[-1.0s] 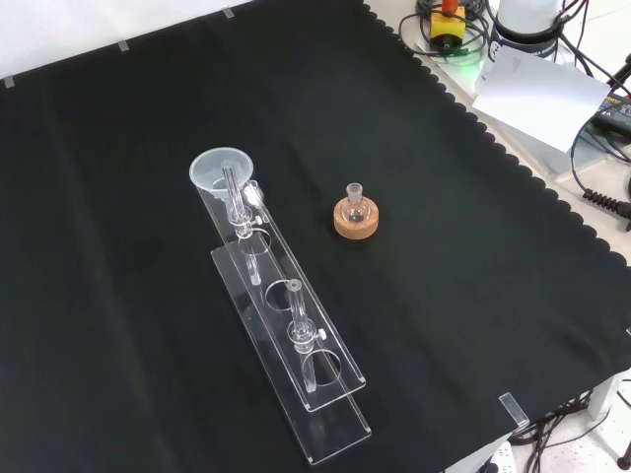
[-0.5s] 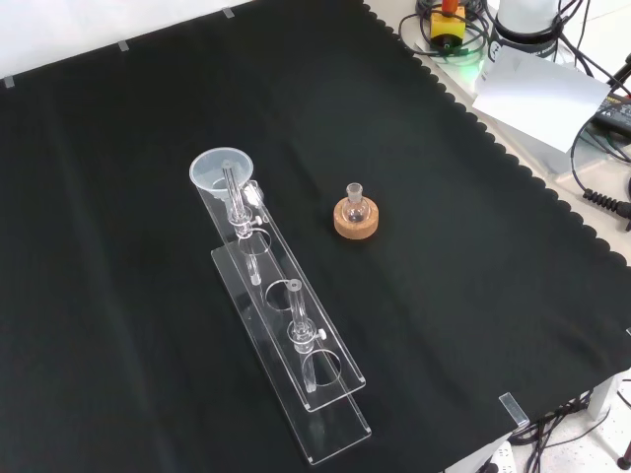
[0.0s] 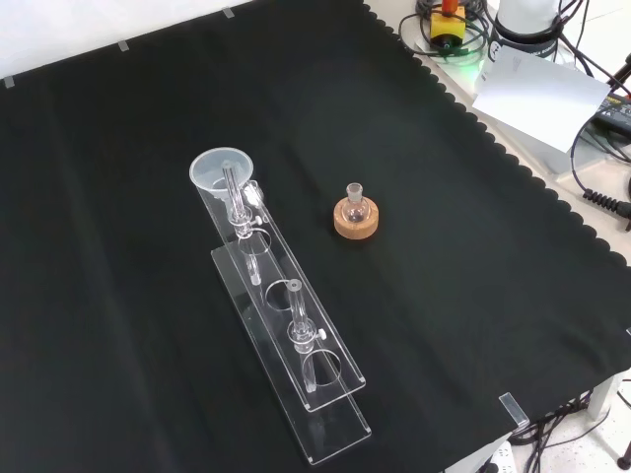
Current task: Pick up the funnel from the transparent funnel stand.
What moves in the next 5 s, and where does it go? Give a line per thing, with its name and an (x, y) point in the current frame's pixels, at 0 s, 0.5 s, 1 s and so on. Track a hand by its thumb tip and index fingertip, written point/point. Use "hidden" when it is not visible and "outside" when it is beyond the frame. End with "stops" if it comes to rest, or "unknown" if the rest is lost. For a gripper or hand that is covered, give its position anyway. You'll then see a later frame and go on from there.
white five-fingered robot hand: outside outside outside (250, 55)/(184, 50) (240, 101)/(166, 93) (257, 131)/(168, 126) (268, 153)/(172, 155) (270, 162)/(173, 168) (269, 165)/(173, 175) (267, 168)/(173, 181) (263, 169)/(169, 181)

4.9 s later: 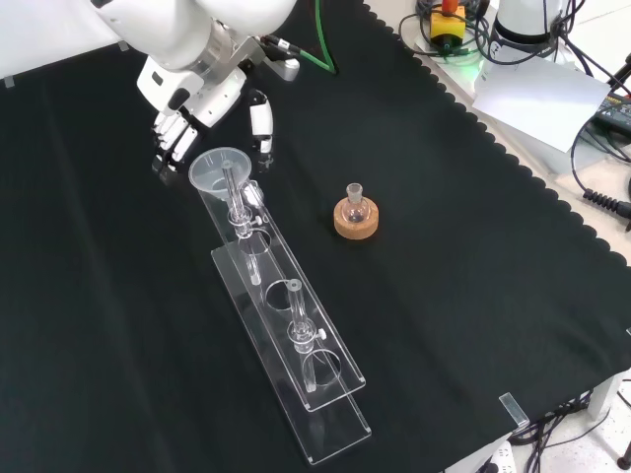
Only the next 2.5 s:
translucent plastic funnel: (222, 175) (222, 175) (221, 176) (224, 160) (228, 143) (232, 126)
glass tube with stopcock: (241, 221) (241, 221) (241, 221) (246, 220) (251, 219) (256, 218)
white five-fingered robot hand: (263, 169)/(169, 180) (264, 169)/(169, 183) (269, 175)/(175, 193) (269, 163)/(178, 176) (269, 150)/(181, 159) (269, 137)/(184, 142)

